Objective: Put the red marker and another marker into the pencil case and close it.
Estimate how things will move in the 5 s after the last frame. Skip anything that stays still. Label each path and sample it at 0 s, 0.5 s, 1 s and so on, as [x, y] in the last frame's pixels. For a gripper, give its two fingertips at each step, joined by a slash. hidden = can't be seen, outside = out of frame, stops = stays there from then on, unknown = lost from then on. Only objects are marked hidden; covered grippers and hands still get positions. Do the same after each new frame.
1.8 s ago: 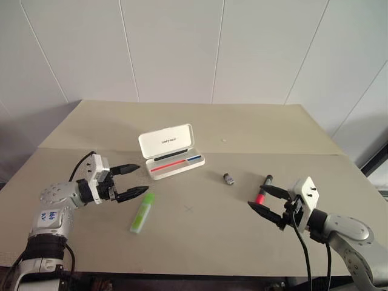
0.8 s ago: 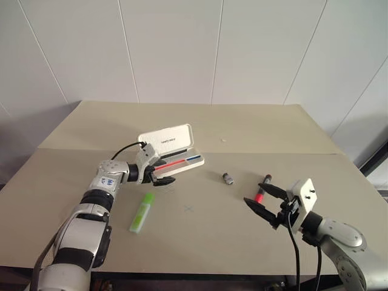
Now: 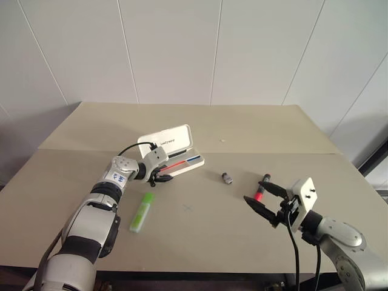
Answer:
white pencil case: [170, 152] [166, 145] [185, 165] [204, 185] [209, 192] [211, 197] stops
left gripper: [168, 166]/[173, 178] [162, 161]/[168, 173] [177, 181]/[180, 196] [191, 201]/[193, 218] [196, 208]/[198, 225] [200, 210]/[200, 236] [200, 203]/[202, 235] [191, 190]/[194, 221] [182, 187]/[183, 218] [174, 192]/[174, 224] [172, 192]/[170, 224]
right gripper: [258, 182]/[244, 196] [256, 180]/[244, 196] [265, 186]/[256, 205] [273, 191]/[267, 214] [273, 190]/[267, 212] [272, 188]/[266, 210] [271, 183]/[261, 202] [275, 178]/[259, 187] [274, 176]/[257, 181] [267, 177]/[254, 183] [270, 175]/[260, 179]

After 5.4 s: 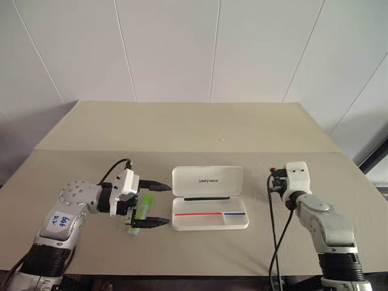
red and black marker: [278, 182] [260, 182] [234, 189] [220, 193] [216, 196] [212, 199] [212, 201] [213, 201] stops
green highlighter: [140, 215] [140, 215] [139, 215] [139, 215] [139, 215] [139, 215] [140, 215] [142, 214] [144, 213] [145, 212] [139, 197]
left gripper: [172, 189]/[170, 221] [169, 188]/[168, 219] [165, 188]/[165, 219] [161, 188]/[163, 217] [155, 183]/[162, 210] [150, 178]/[161, 203] [135, 183]/[153, 200] [126, 199]/[148, 208] [133, 204]/[155, 209] [142, 206]/[153, 209] [140, 189]/[149, 194]
right gripper: [278, 171]/[271, 173] [257, 174]/[252, 178] [228, 182]/[226, 189] [214, 186]/[213, 197] [214, 182]/[213, 200] [213, 179]/[213, 204] [225, 180]/[224, 205] [235, 181]/[233, 205] [237, 182]/[234, 205] [238, 180]/[234, 203] [238, 178]/[234, 200]

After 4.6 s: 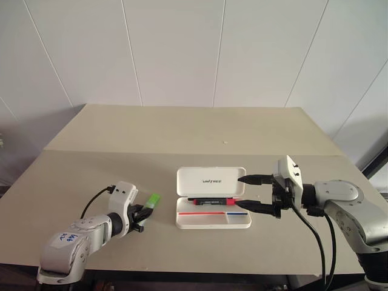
green highlighter: [145, 212] [138, 193] [150, 191] [179, 194] [197, 204] [201, 213] [202, 216] [202, 219] stops
left gripper: [144, 206]/[153, 209] [139, 185]/[148, 190] [153, 184]/[159, 193] [184, 188]/[186, 200] [201, 197]/[203, 209] [205, 205]/[207, 217] [206, 208]/[207, 221] [206, 203]/[209, 230] [206, 193]/[209, 219] [183, 184]/[186, 211] [169, 177]/[172, 206]
right gripper: [238, 179]/[235, 202] [238, 177]/[234, 200] [239, 177]/[234, 199] [251, 182]/[245, 204] [265, 188]/[258, 211] [269, 190]/[262, 213] [270, 189]/[263, 211] [271, 189]/[263, 211] [275, 178]/[262, 195] [259, 176]/[248, 190] [245, 173]/[236, 184]

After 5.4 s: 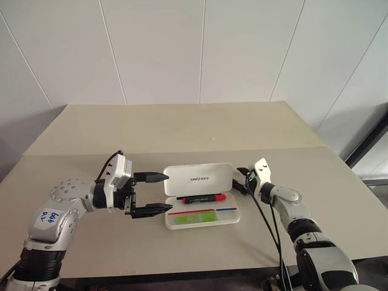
white pencil case: [201, 196] [202, 196] [202, 196] [201, 197] [202, 199] [199, 202] [194, 204] [192, 206] [194, 208] [196, 208] [199, 208]
red and black marker: [204, 199] [205, 198] [205, 199] [205, 200] [206, 203] [203, 206] [198, 207] [198, 211] [200, 212] [202, 210] [205, 211]
green highlighter: [195, 218] [197, 218] [196, 218] [195, 219] [194, 221] [190, 224] [184, 226] [181, 228] [182, 229] [184, 230] [187, 229]
small grey eraser: hidden hidden hidden hidden hidden hidden [210, 172] [218, 168] [229, 162] [232, 160] [232, 150]
left gripper: [169, 177]/[173, 206] [170, 177]/[174, 207] [171, 177]/[175, 206] [171, 176]/[175, 206] [172, 177]/[175, 207] [172, 178]/[176, 208] [172, 178]/[176, 209] [173, 178]/[177, 208] [175, 176]/[179, 206] [177, 176]/[181, 206] [178, 175]/[182, 205]
right gripper: [236, 169]/[229, 179] [245, 164]/[233, 172] [251, 162]/[236, 168] [244, 164]/[233, 173] [231, 170]/[227, 182] [226, 172]/[224, 183] [218, 172]/[216, 178] [223, 168]/[221, 171] [234, 162]/[231, 165] [237, 160]/[235, 163] [239, 150]/[237, 152]

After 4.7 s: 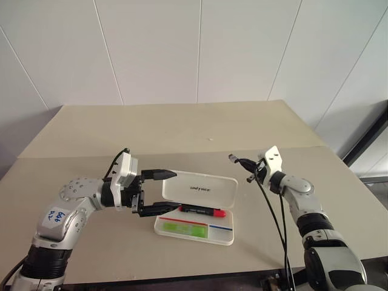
white pencil case: [197, 208] [201, 209] [205, 209] [209, 210] stops
red and black marker: [203, 210] [206, 211] [210, 212] [213, 212] stops
green highlighter: [185, 230] [188, 229] [191, 230] [195, 230] stops
small grey eraser: [233, 159] [232, 144] [232, 179] [233, 207] [231, 227] [233, 235] [233, 235] [232, 236] [228, 237] [231, 237] [231, 237]
left gripper: [177, 175]/[181, 205] [178, 175]/[182, 204] [176, 178]/[178, 207] [175, 183]/[174, 212] [172, 194]/[168, 224] [170, 198]/[165, 229] [170, 197]/[166, 228] [171, 196]/[167, 227] stops
right gripper: [239, 159]/[237, 161] [239, 144]/[238, 146] [242, 176]/[241, 179] [243, 203]/[242, 206] [239, 224]/[238, 227] [238, 233]/[238, 236] [237, 234]/[236, 237] [235, 235]/[234, 239] [231, 235]/[231, 239] [236, 234]/[235, 238] [235, 229]/[234, 241]

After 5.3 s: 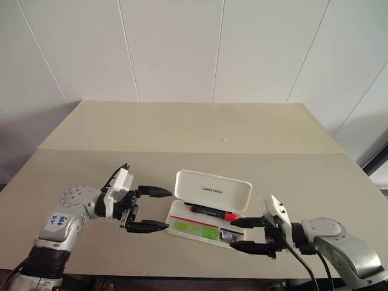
white pencil case: [209, 210] [209, 210] [209, 210] [209, 210] [209, 210] [209, 210] [209, 213] [207, 217] [206, 221] stops
left gripper: [172, 194]/[169, 226] [169, 185]/[167, 209] [165, 174]/[164, 188] [163, 166]/[163, 172] [171, 170]/[171, 172] [182, 170]/[181, 174] [185, 180]/[184, 183] [185, 194]/[184, 197] [186, 210]/[185, 213] [186, 216]/[184, 219] [185, 216]/[183, 218]
right gripper: [230, 223]/[229, 244] [237, 212]/[236, 236] [245, 198]/[244, 222] [253, 186]/[252, 210] [259, 187]/[258, 211] [267, 191]/[265, 215] [270, 189]/[269, 213] [271, 190]/[271, 215] [271, 193]/[274, 218] [274, 193]/[277, 219] [275, 190]/[279, 216]

